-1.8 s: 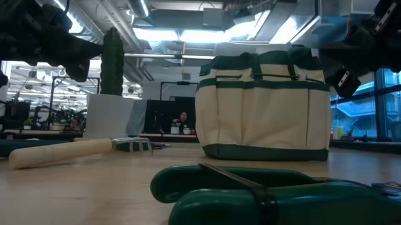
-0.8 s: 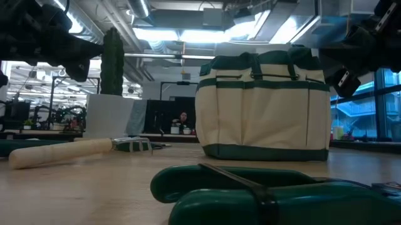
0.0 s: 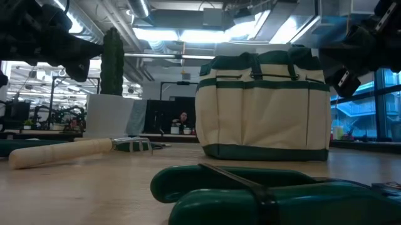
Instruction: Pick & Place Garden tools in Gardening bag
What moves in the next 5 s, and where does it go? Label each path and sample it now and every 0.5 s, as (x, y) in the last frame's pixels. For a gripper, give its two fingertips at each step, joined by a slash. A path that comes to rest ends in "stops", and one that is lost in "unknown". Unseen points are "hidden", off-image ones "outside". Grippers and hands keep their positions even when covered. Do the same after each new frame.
robot's left gripper: (103, 51)/(103, 51) (108, 55)/(108, 55) (101, 21)/(101, 20) outside outside outside outside outside outside stops
robot's right gripper: (320, 50)/(320, 50) (315, 29)/(315, 29) (320, 22)/(320, 22) outside outside/(294, 12) (282, 41)/(303, 51) (277, 83)/(292, 85) (277, 114)/(289, 115) (271, 125)/(284, 126) (277, 136)/(289, 135) (276, 138)/(289, 138)

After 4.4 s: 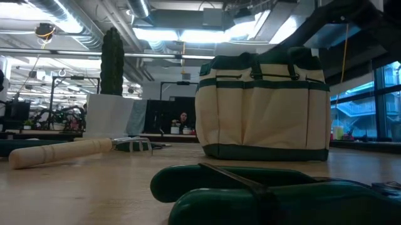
robot's right gripper: (275, 135)/(288, 135) (276, 136)/(288, 136) (277, 146)/(289, 146) (278, 147)/(286, 146) (259, 129)/(267, 132) (235, 20)/(236, 32) outside outside outside outside outside

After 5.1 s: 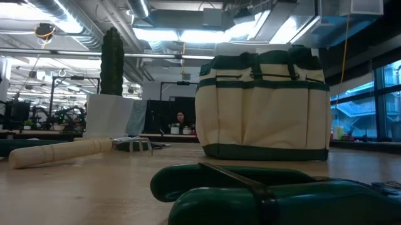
green spray bottle: hidden hidden hidden hidden hidden hidden (222, 1) (237, 17) (248, 17) (240, 20) (235, 24)

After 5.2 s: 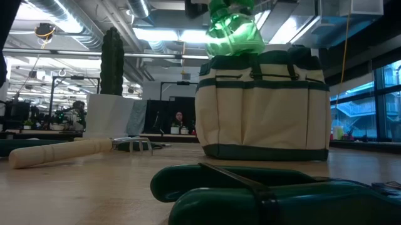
green spray bottle: (234, 26) (231, 45) (229, 62) (226, 67) (227, 71) (230, 79) (238, 81) (246, 83) (249, 84) stops
beige and green gardening bag: (263, 105) (258, 104) (252, 104) (242, 105) (237, 105) stops
robot's left gripper: (228, 2)/outside (229, 14)/(230, 11) (230, 36)/(231, 33) (227, 40)/(227, 38) (224, 57)/(224, 55) (225, 64)/(225, 59) (242, 33)/(245, 18) outside outside (176, 24)/(176, 17) (162, 13)/(163, 9)

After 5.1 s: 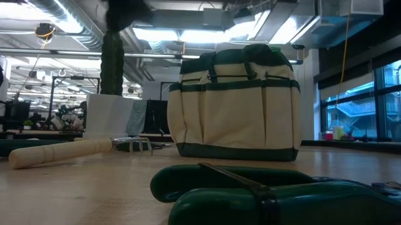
robot's left gripper: (151, 24)/(152, 20) (150, 38)/(151, 32) (152, 50)/(152, 46) (145, 71)/(146, 68) (139, 75)/(140, 71) (137, 74)/(138, 70) (124, 67)/(125, 63) (108, 55)/(108, 54) (134, 39)/(138, 25) (119, 110)/(134, 103) (97, 121)/(115, 116)

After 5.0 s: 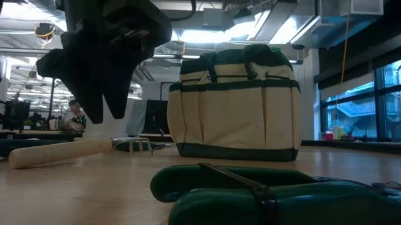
wooden-handled hand rake: (80, 151) (80, 151) (80, 151) (89, 131) (114, 53) (152, 17) (194, 27) (220, 27) (217, 34) (230, 28) (238, 24)
robot's left gripper: (97, 121)/(115, 116) (88, 133)/(106, 130) (81, 145)/(96, 142) (75, 158)/(85, 158) (123, 62)/(127, 57) (156, 13)/(155, 6) (193, 33)/(191, 28) (220, 33)/(217, 28) (212, 44)/(207, 39) (229, 49)/(225, 46) (238, 37)/(235, 33)

